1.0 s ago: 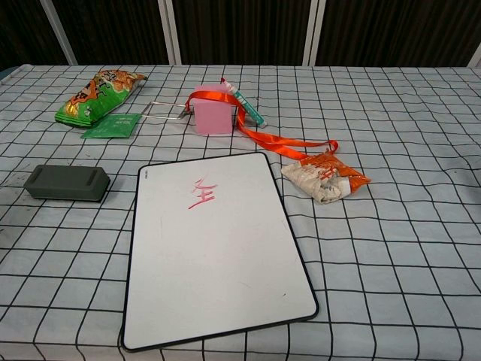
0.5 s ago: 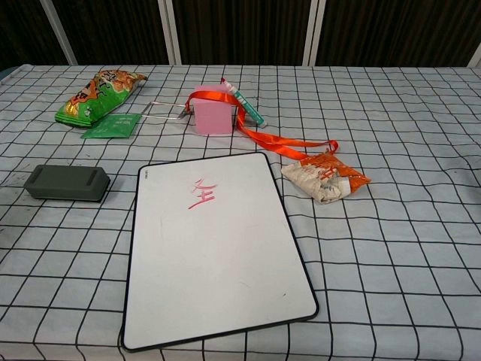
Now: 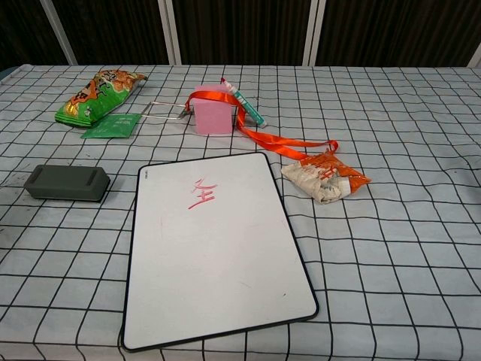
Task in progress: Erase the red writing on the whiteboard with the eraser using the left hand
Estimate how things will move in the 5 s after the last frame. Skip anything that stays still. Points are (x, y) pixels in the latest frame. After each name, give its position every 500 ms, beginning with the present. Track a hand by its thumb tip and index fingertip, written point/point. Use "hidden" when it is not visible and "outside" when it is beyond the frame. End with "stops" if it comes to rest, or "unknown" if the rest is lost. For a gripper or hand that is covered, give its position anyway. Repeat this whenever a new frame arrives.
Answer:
dark gray whiteboard eraser: (67, 183) (67, 183) (67, 183) (67, 183) (67, 183) (67, 183) (67, 183) (83, 159) (159, 152) (207, 163) (204, 172)
left robot hand: outside outside (0, 167)/(25, 118) (31, 196)/(64, 153) (45, 199)/(68, 166) (47, 196)/(65, 167) (50, 196)/(66, 168) (68, 173)/(83, 144) (141, 163)/(156, 137) (188, 174)/(201, 147) (183, 183)/(198, 156)

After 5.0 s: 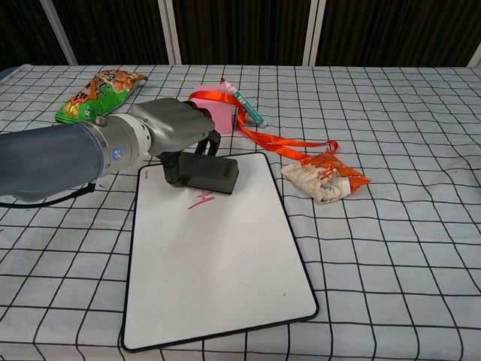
dark gray whiteboard eraser: (204, 172) (201, 191) (189, 208) (198, 189) (205, 173) (205, 161) (123, 105) (30, 125) (31, 160) (33, 172) (31, 173)
left robot hand: (183, 183)/(198, 156) (179, 201)/(197, 173) (165, 217)/(186, 188) (175, 198)/(194, 171) (184, 183)/(201, 157) (185, 172)/(201, 144) (104, 118)/(123, 89) (6, 138)/(33, 109) (13, 173)/(35, 147) (14, 184)/(40, 153) (7, 170)/(41, 120)

